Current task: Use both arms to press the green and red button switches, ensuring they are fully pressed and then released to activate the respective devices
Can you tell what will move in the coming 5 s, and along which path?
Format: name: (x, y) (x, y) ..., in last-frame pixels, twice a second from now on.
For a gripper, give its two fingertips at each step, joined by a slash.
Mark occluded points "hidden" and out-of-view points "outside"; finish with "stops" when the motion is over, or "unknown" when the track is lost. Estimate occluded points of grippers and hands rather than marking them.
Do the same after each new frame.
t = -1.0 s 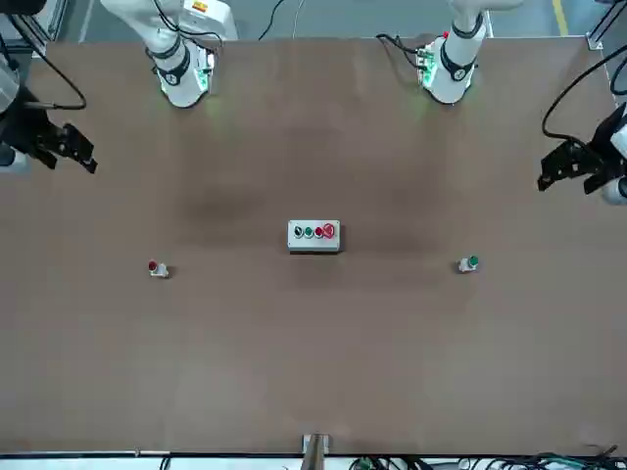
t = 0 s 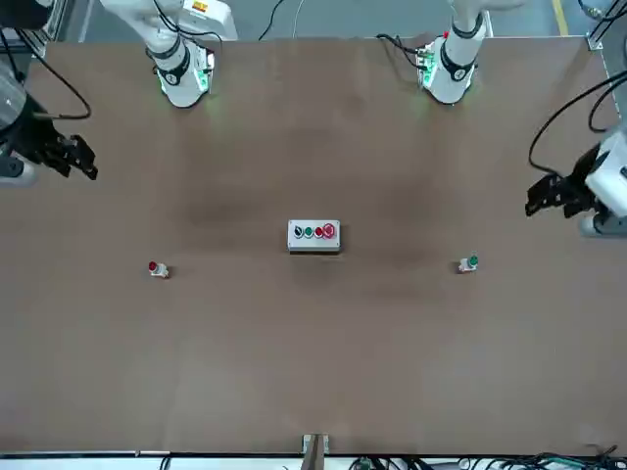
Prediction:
left gripper: (96, 173)/(93, 179) (115, 238)/(113, 244) (123, 264)/(122, 269) (134, 266)/(133, 271) (146, 268)/(144, 273) (153, 268)/(151, 273) stops
right gripper: (526, 210)/(528, 215) (507, 237)/(509, 242) (493, 239)/(495, 244) (484, 246)/(486, 251) (475, 254)/(477, 259) (471, 258)/(473, 262) stops

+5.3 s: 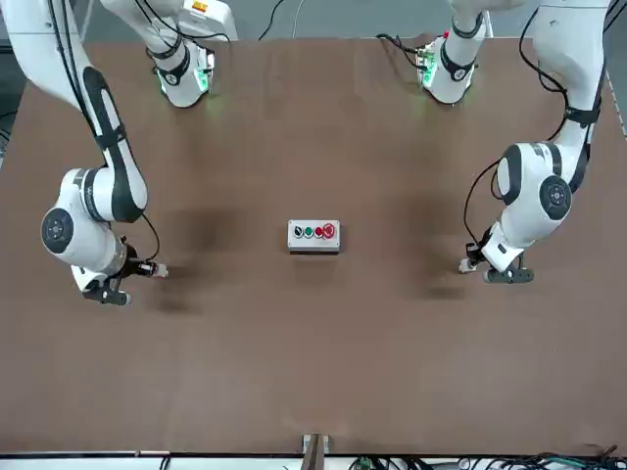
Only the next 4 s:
left gripper: (155, 268)/(153, 273) (155, 268)/(153, 273) (155, 267)/(153, 272) (154, 266)/(152, 271) (153, 266)/(151, 271) (152, 265)/(149, 271) (128, 240)/(125, 246) (102, 205)/(99, 211) (89, 181)/(86, 187)
right gripper: (470, 259)/(472, 264) (470, 259)/(472, 264) (471, 258)/(473, 263) (485, 258)/(487, 262) (502, 244)/(504, 249) (520, 231)/(522, 237) (535, 195)/(537, 200) (544, 170)/(546, 176) (544, 170)/(546, 176)

